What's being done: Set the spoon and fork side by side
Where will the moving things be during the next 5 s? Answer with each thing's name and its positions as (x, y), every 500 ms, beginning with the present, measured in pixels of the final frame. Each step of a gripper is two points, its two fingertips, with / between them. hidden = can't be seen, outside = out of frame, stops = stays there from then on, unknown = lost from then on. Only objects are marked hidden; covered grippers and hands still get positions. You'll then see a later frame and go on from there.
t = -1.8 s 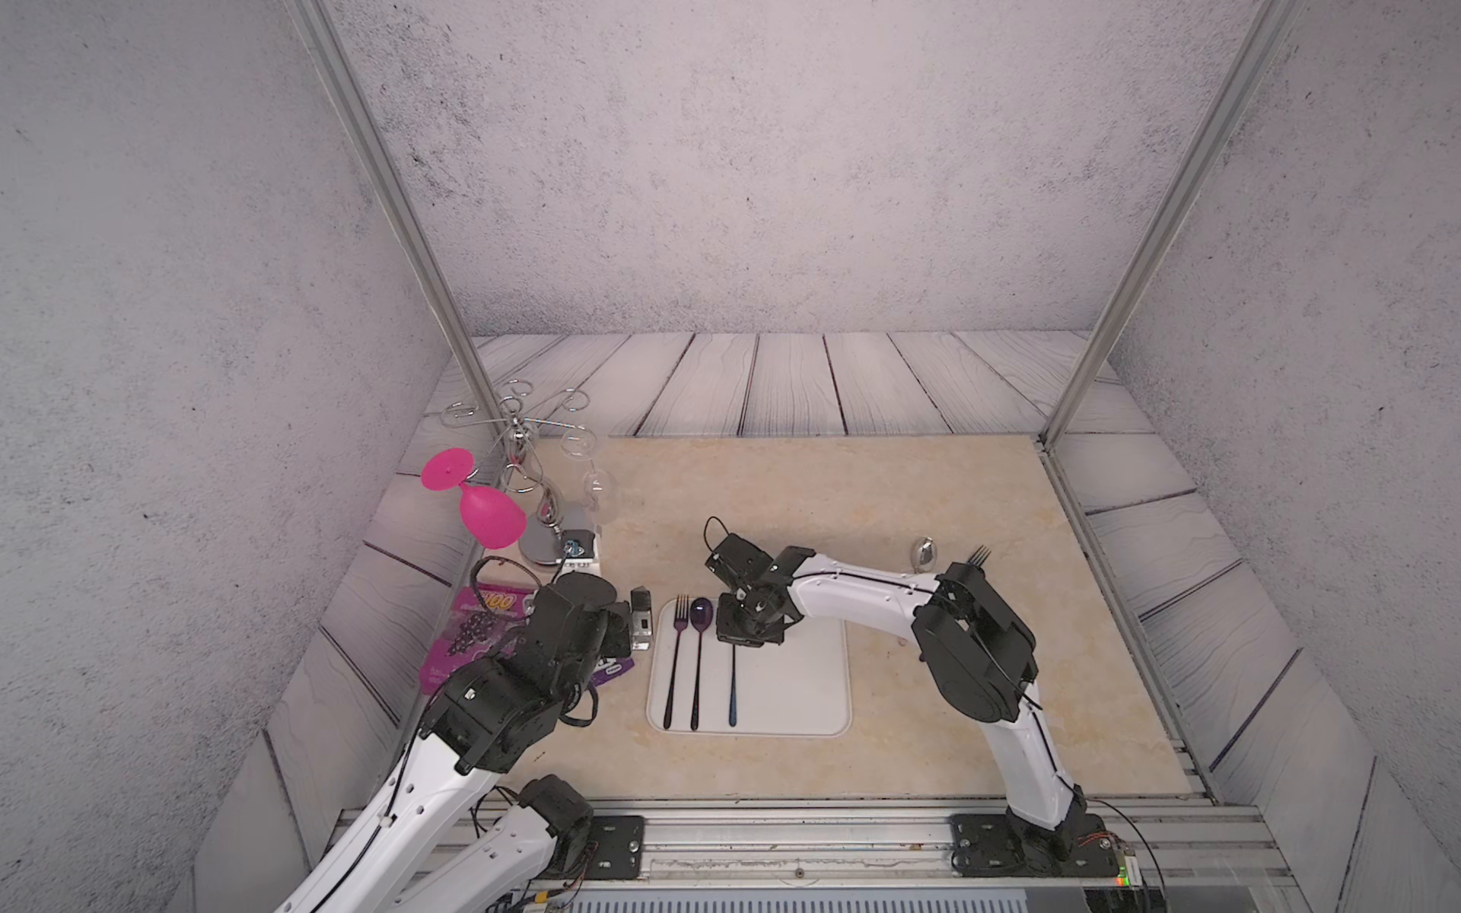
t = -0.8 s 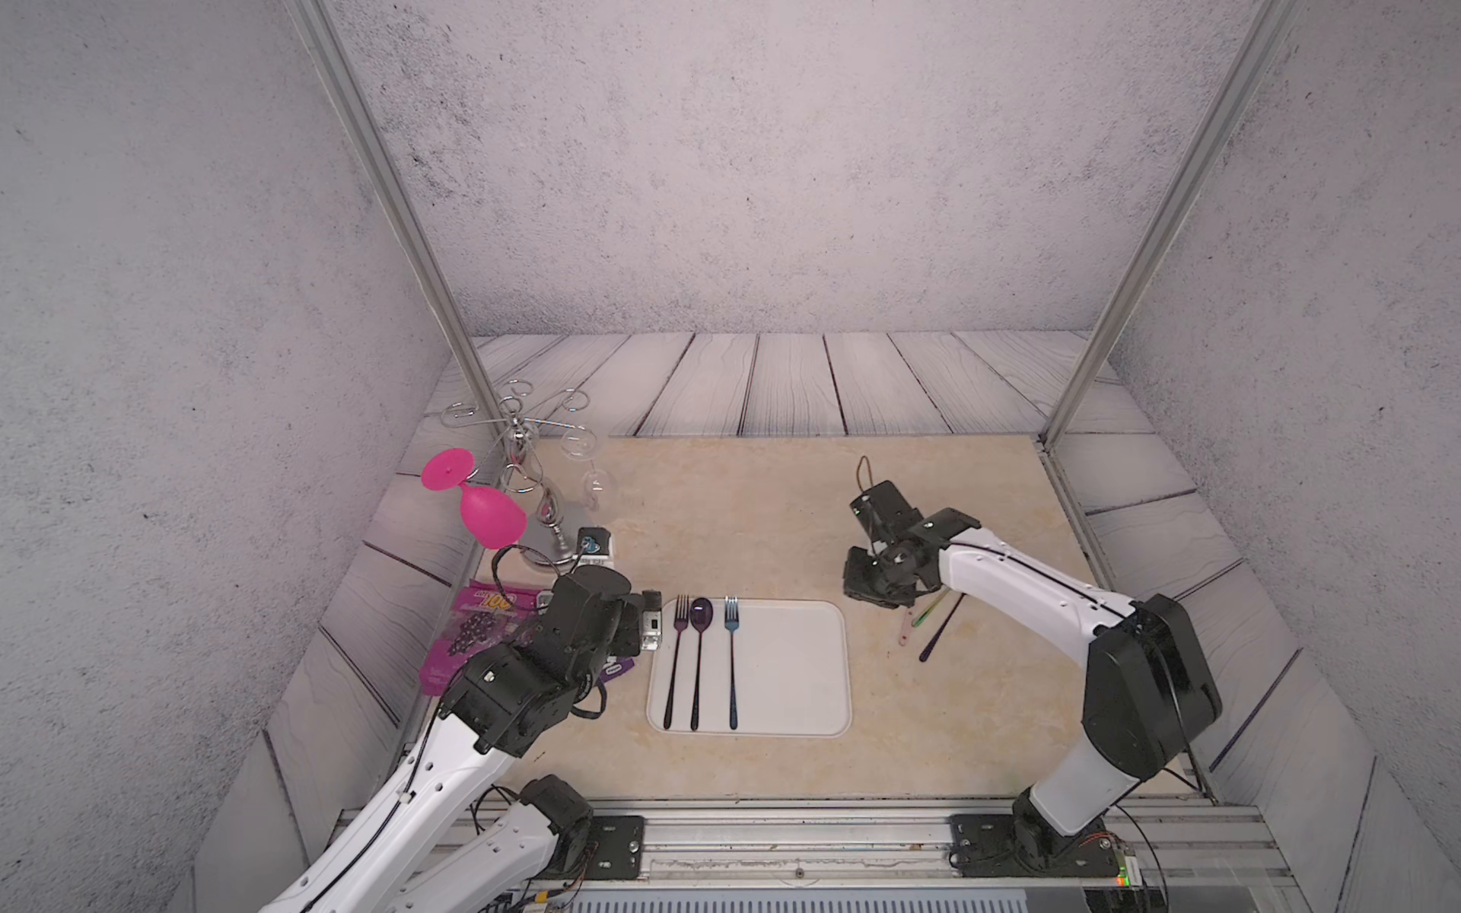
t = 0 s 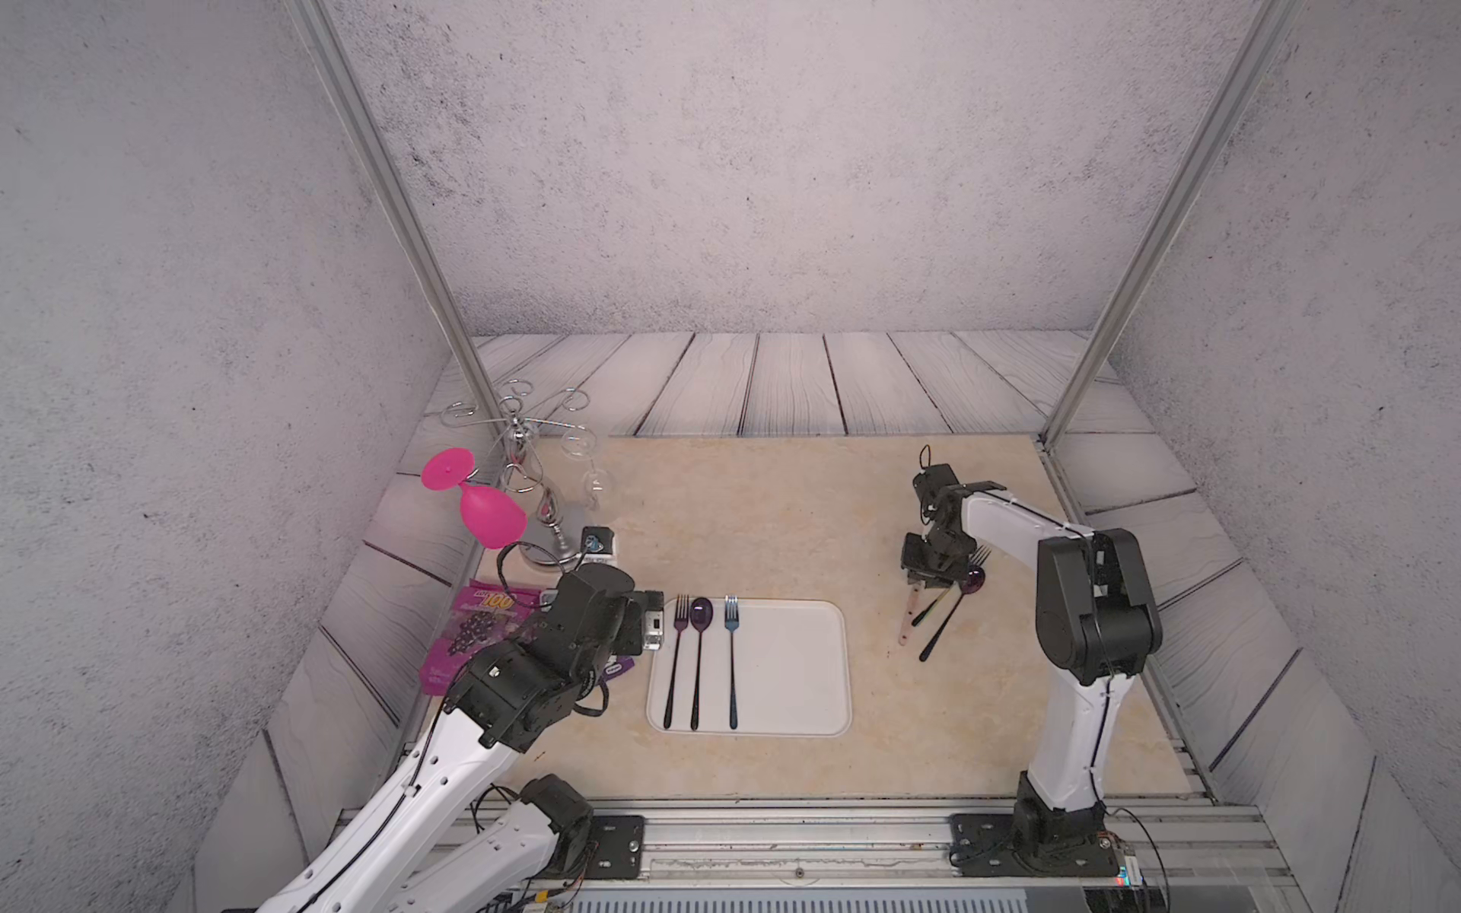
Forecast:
silver spoon with pink handle: (913, 589) (920, 591) (857, 620) (794, 645) (765, 656) stops
robot's right gripper: (913, 581)/(927, 585) (919, 584)/(922, 584) (910, 566)/(912, 566) (783, 641)/(785, 642) (760, 643)/(763, 643) (758, 646)/(760, 647) (755, 648)/(762, 649) (752, 647)/(765, 649) (784, 618)/(802, 618) (940, 601)/(956, 607) (947, 583)/(962, 588)

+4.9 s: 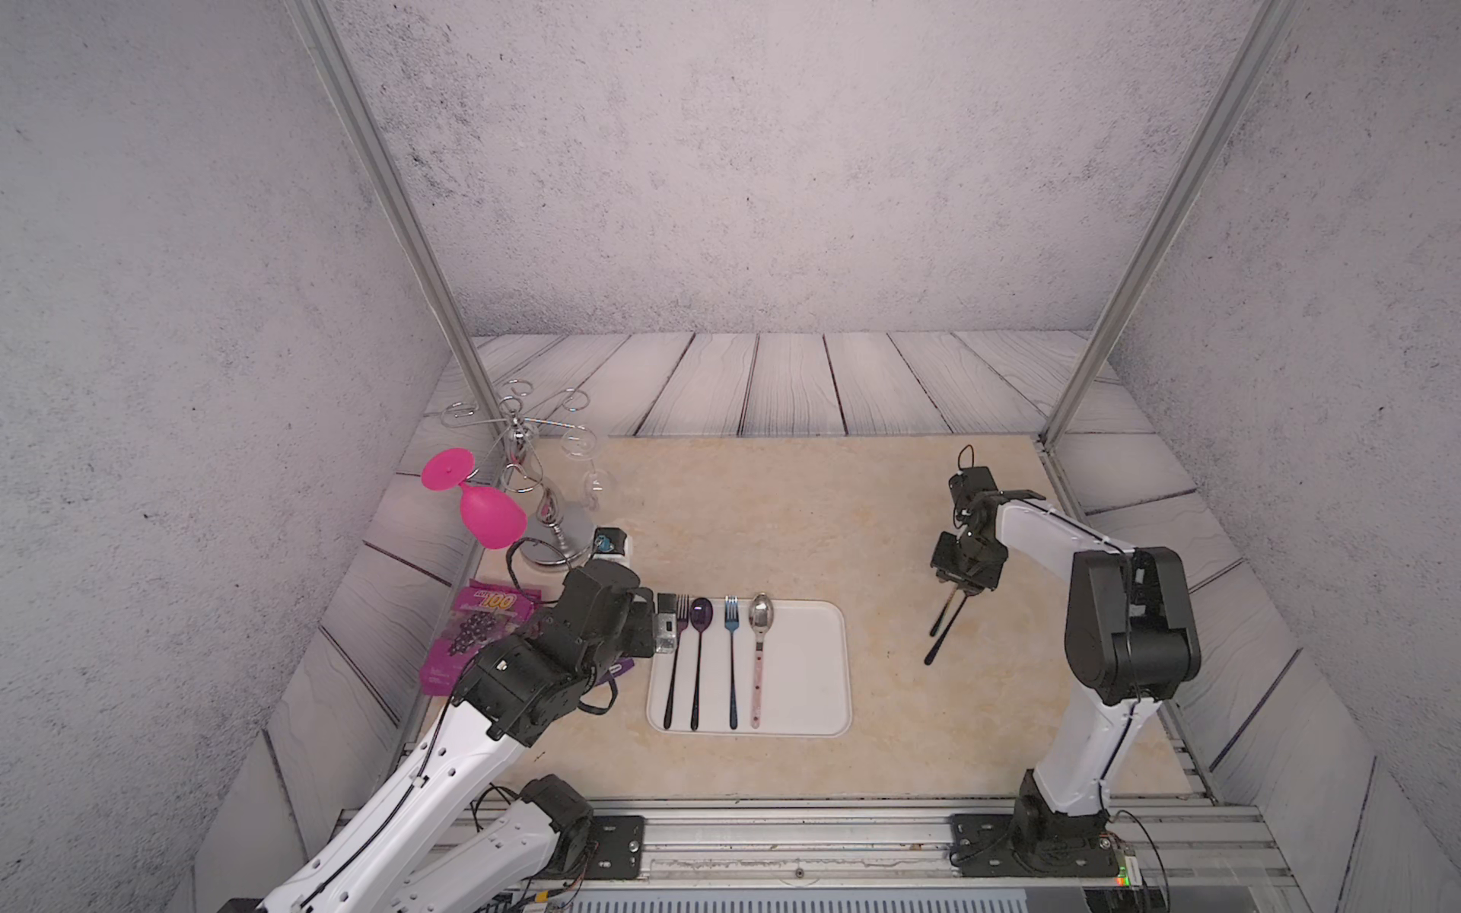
fork with dark green handle: (954, 587) (954, 587) (951, 589) (945, 593) (893, 600) (804, 660) (800, 661) stops
robot's left gripper: (605, 601)/(672, 602) (612, 602)/(678, 606) (643, 607)/(704, 626) (622, 599)/(686, 614) (589, 590)/(658, 599) stops
robot's right gripper: (946, 580)/(960, 586) (951, 585)/(965, 591) (949, 578)/(951, 579) (945, 589)/(945, 589) (893, 590)/(893, 590) (804, 648)/(804, 648) (793, 651)/(793, 651) (793, 651)/(793, 651) (791, 651)/(795, 652) (832, 615)/(845, 618) (954, 598)/(971, 606)

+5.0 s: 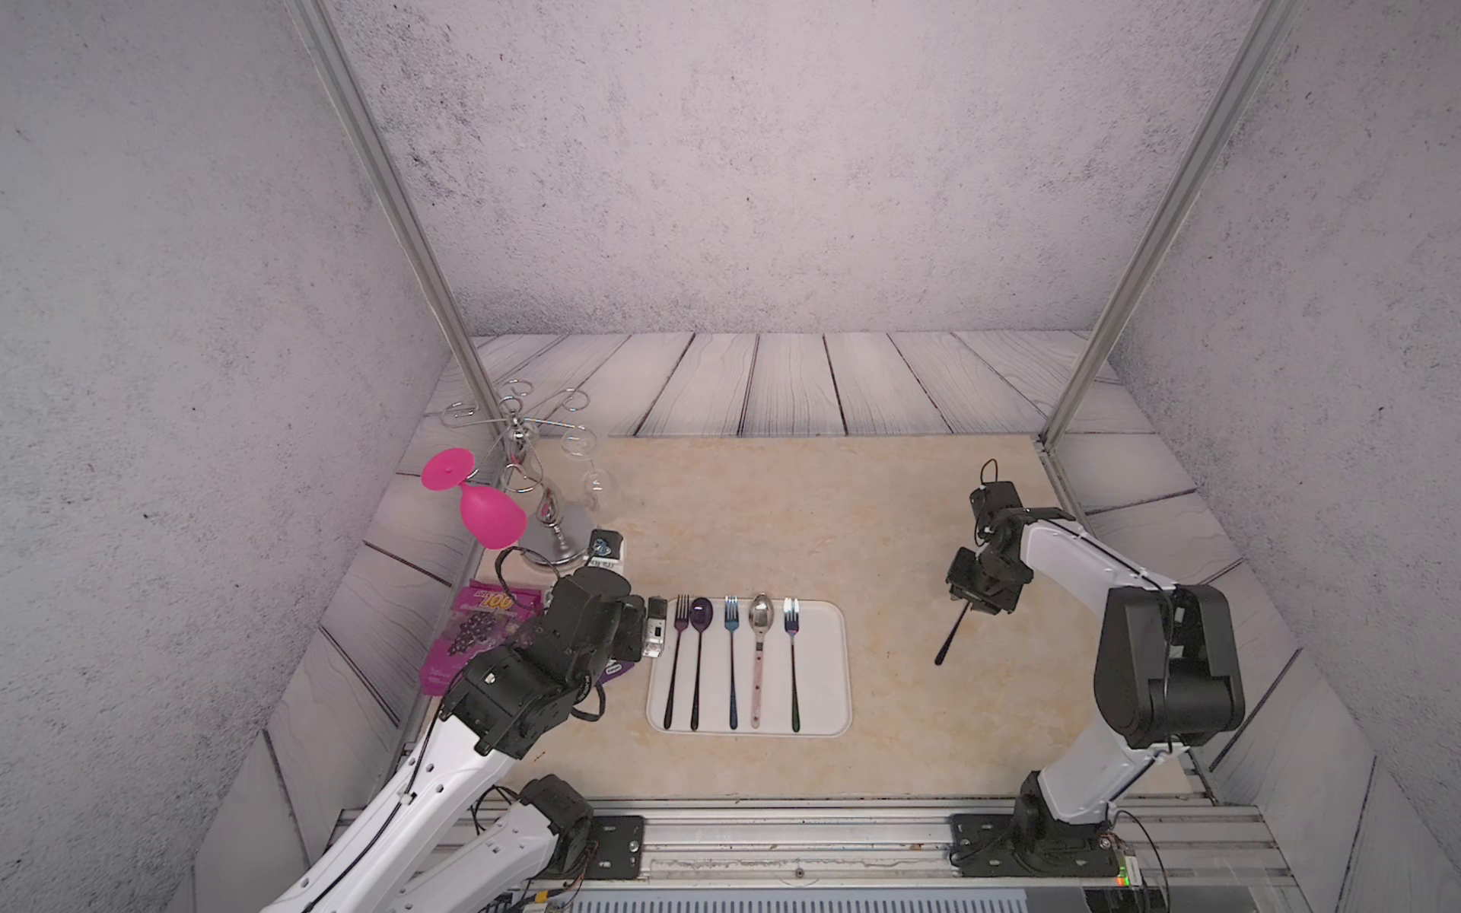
dark purple spoon: (963, 612) (963, 612) (963, 616) (937, 623) (872, 641) (826, 658) stops
robot's right gripper: (954, 598)/(971, 606) (958, 608)/(971, 614) (963, 610)/(963, 610) (955, 609)/(955, 609) (848, 631)/(848, 631) (819, 650)/(819, 650) (830, 656)/(830, 656) (822, 658)/(832, 658) (815, 649)/(826, 649) (814, 650)/(826, 650) (793, 652)/(804, 652)

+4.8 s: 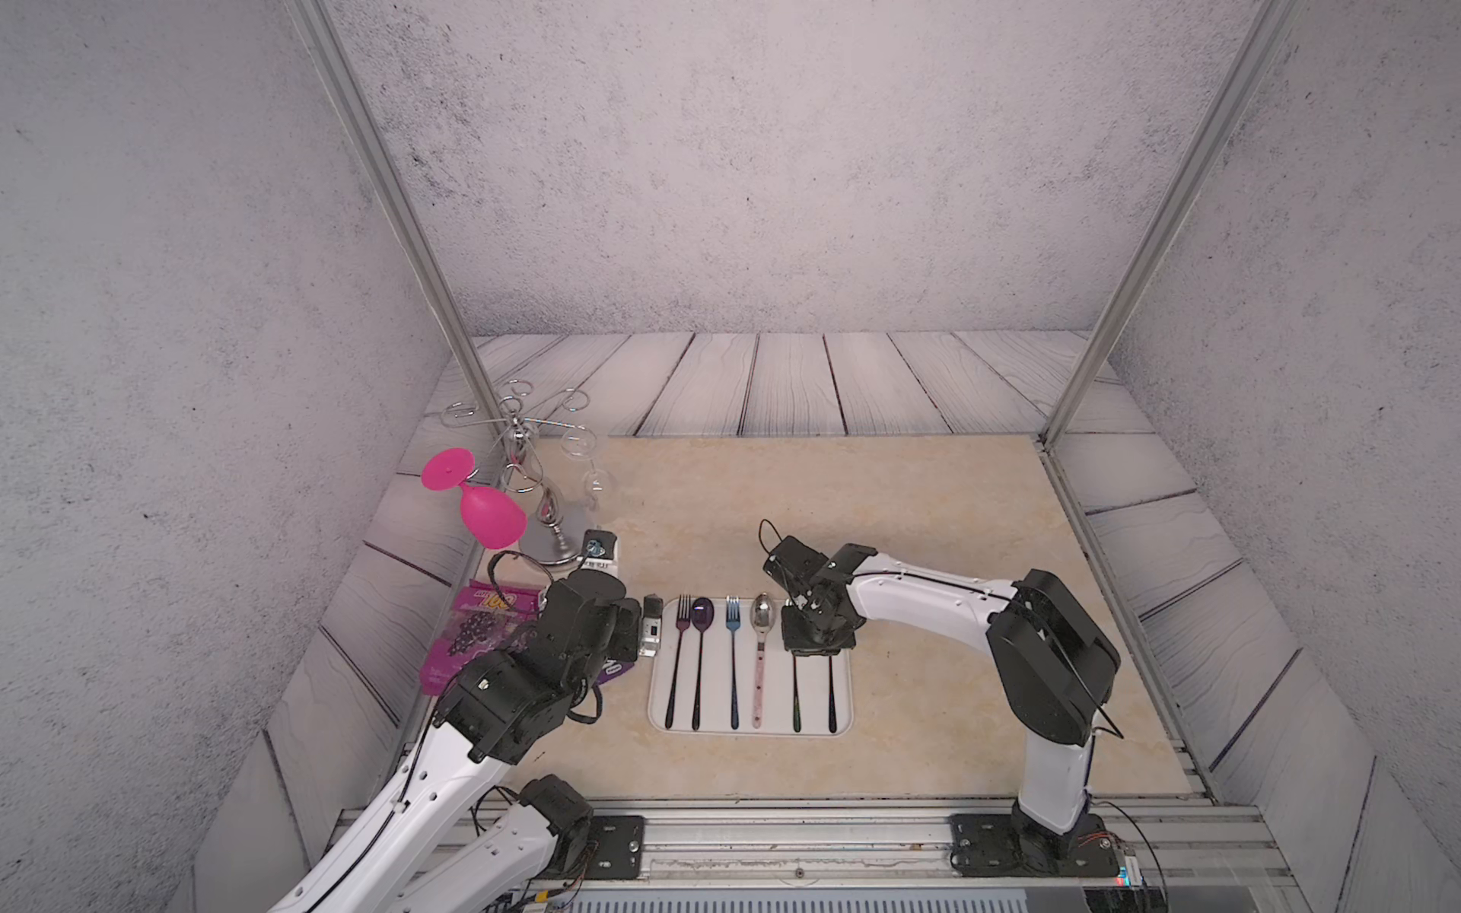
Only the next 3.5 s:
robot's left gripper: (583, 593)/(653, 600) (583, 593)/(652, 600) (581, 593)/(652, 600) (583, 593)/(653, 600) (579, 593)/(650, 598) (598, 562)/(663, 565) (555, 555)/(614, 551) (544, 557)/(602, 550)
robot's right gripper: (800, 649)/(812, 649) (793, 654)/(800, 654) (798, 657)/(802, 657) (806, 658)/(809, 658) (800, 656)/(821, 656) (890, 541)/(948, 543) (962, 580)/(1021, 584) (956, 562)/(1012, 566)

